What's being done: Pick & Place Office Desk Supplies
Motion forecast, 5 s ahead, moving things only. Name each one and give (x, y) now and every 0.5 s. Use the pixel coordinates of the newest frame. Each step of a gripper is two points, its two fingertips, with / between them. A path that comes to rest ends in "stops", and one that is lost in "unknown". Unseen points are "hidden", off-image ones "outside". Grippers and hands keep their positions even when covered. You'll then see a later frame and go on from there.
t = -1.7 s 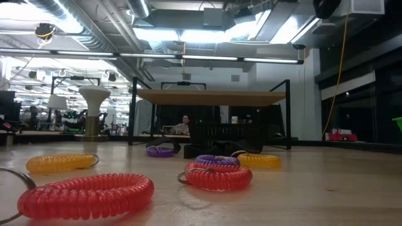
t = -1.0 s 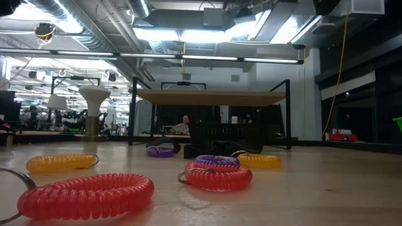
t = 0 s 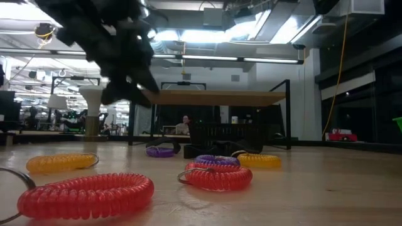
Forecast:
black strap: (163, 145) (163, 145) (163, 145) (163, 145) (157, 129) (140, 90) (123, 50) hidden hidden hidden hidden
purple coil keychain: (161, 152) (162, 152) (162, 152) (163, 153) (165, 153) (172, 153) (178, 153) stops
robot's left gripper: (151, 107)/(158, 94) (168, 134)/(176, 124) (165, 140)/(173, 134) (155, 139)/(162, 135) (158, 146)/(166, 141) (163, 148)/(165, 147) (173, 75)/(173, 75) outside outside outside outside

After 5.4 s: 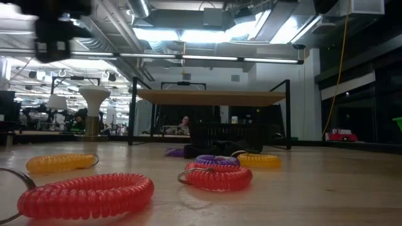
black strap: (200, 151) (200, 151) (200, 151) (200, 151) (200, 151) (202, 151) (211, 119) (197, 56) (157, 30) hidden hidden
robot's left gripper: (91, 33)/(91, 6) (173, 55)/(174, 36) (210, 97)/(201, 94) (204, 128)/(199, 125) (206, 138)/(202, 136) (202, 157)/(199, 157) (221, 135)/(221, 135) (215, 44)/(215, 44) (133, 24)/(133, 24) (39, 6)/(38, 6) outside

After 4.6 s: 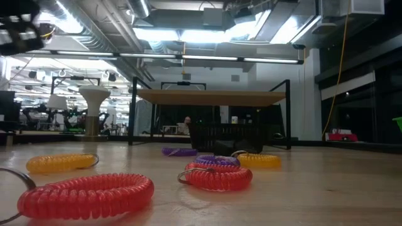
robot's left gripper: outside outside outside outside outside (119, 54)/(124, 32) (185, 97)/(193, 74) (219, 130)/(232, 109) (204, 144)/(219, 128) (208, 143)/(223, 126) (224, 144)/(239, 125)

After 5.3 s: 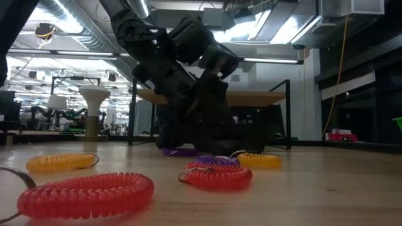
black strap: (225, 148) (235, 143) (230, 81) (177, 46) hidden hidden hidden hidden hidden hidden hidden
purple coil keychain: (179, 152) (189, 153) stops
robot's left gripper: (220, 153)/(236, 134) (238, 141)/(242, 133) (251, 64)/(251, 64) (182, 60)/(182, 60) outside outside outside outside outside (152, 46)/(159, 21) (214, 103)/(228, 83)

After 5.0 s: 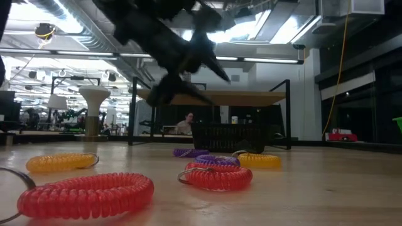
black strap: (250, 147) (250, 147) (250, 147) (250, 147) (250, 147) (250, 147) (250, 147) (250, 147) (257, 120) (268, 75) (198, 52)
robot's left gripper: (214, 103)/(228, 83) (228, 129)/(247, 110) (220, 136)/(239, 121) (234, 146)/(253, 128) (228, 155)/(248, 140) (238, 152)/(257, 137) (244, 156)/(262, 141) (244, 157)/(255, 148) (260, 145)/(260, 145) (273, 81)/(273, 80) (211, 51)/(211, 51)

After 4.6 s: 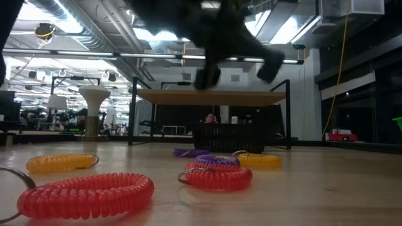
black strap: (270, 66) (180, 49) (90, 31) hidden hidden hidden hidden hidden hidden hidden hidden
robot's left gripper: (269, 57)/(269, 57) (198, 45)/(198, 45) (96, 23)/(96, 23) outside outside outside outside outside (135, 29)/(136, 13) (116, 84)/(114, 70) (115, 84)/(107, 71)

